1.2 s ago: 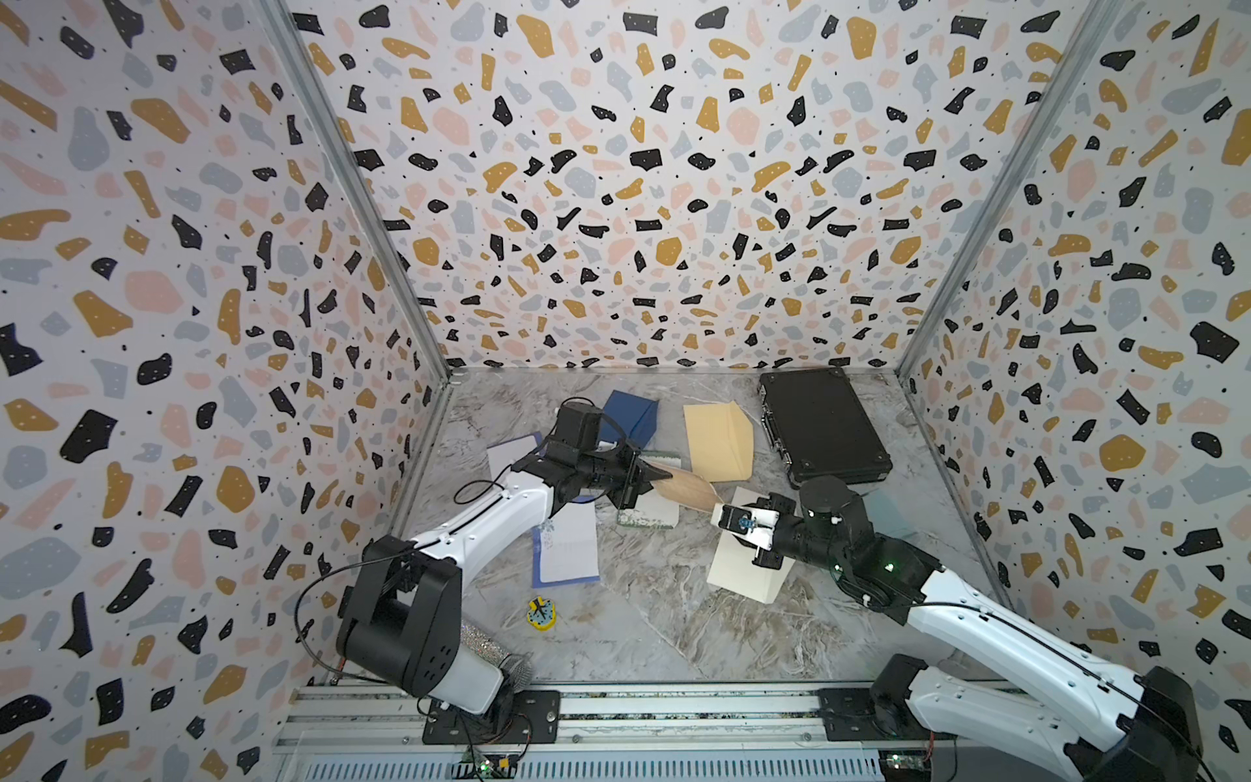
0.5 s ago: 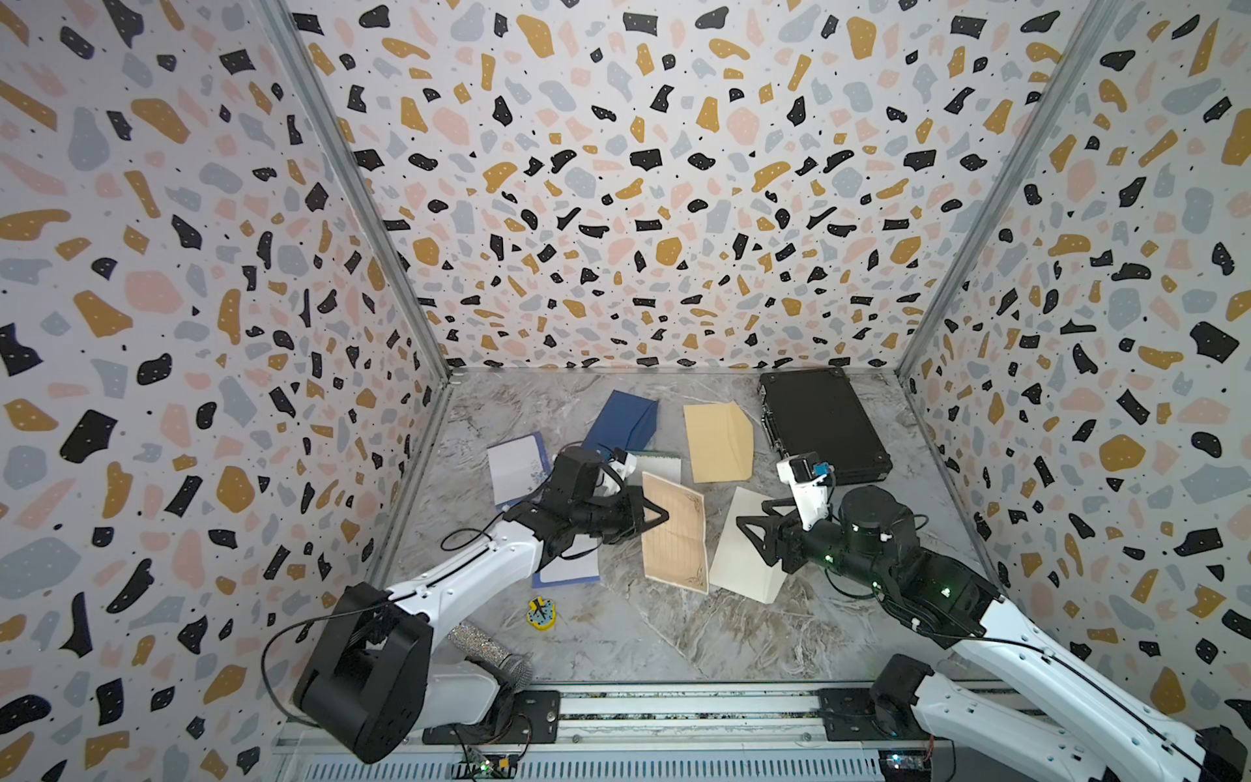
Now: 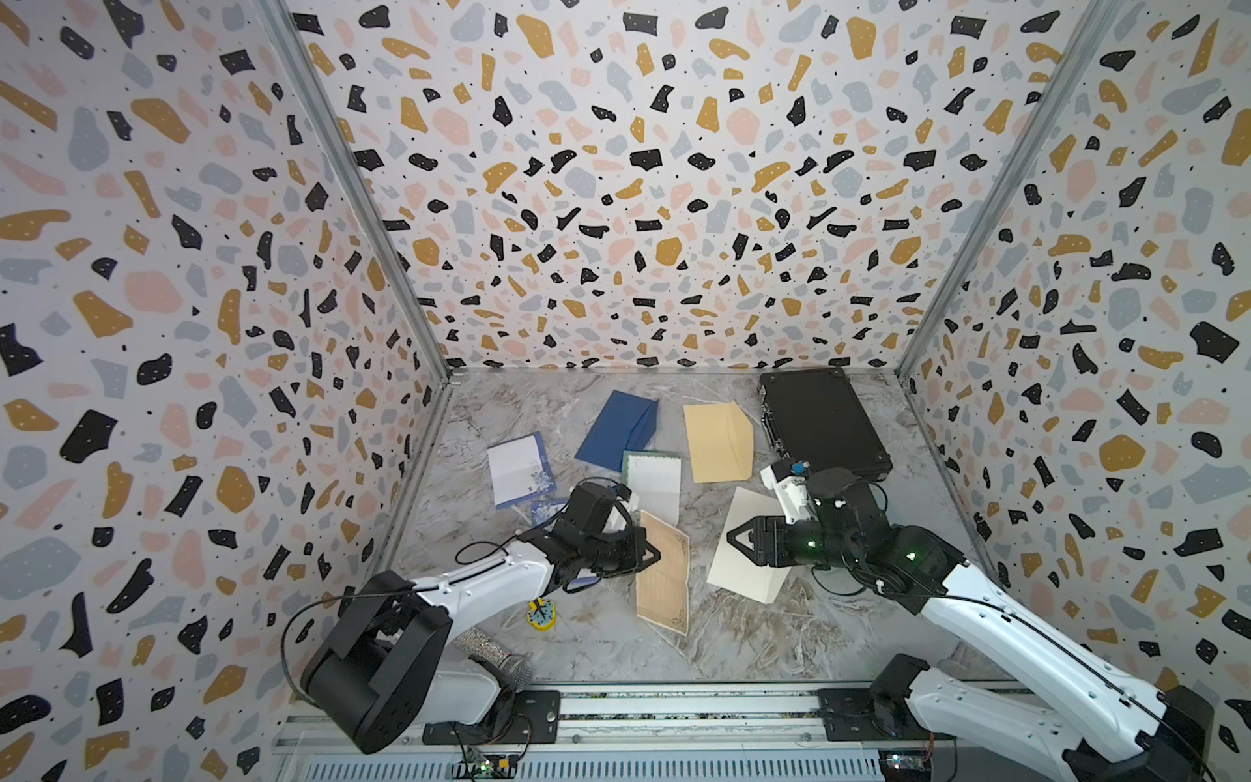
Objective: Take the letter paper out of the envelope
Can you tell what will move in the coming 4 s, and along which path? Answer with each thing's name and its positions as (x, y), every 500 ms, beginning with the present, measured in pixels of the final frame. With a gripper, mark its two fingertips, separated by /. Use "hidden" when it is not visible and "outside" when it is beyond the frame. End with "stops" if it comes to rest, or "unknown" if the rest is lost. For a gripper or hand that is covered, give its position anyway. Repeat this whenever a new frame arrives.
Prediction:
tan letter paper: (663, 573) (658, 591) stops
left gripper: (661, 553)/(661, 557) (649, 570)/(649, 575) (644, 568)/(642, 575) (640, 555)/(637, 569) (623, 529)/(623, 550) (560, 481)/(576, 501) (506, 502)/(538, 506) (487, 510)/(527, 511) (488, 506)/(529, 504)
right gripper: (729, 534)/(731, 543) (729, 540)/(729, 548) (729, 542)/(729, 549) (728, 532)/(729, 542) (739, 512)/(741, 529) (780, 470)/(780, 500) (817, 495)/(847, 497) (825, 499)/(859, 499) (830, 490)/(864, 492)

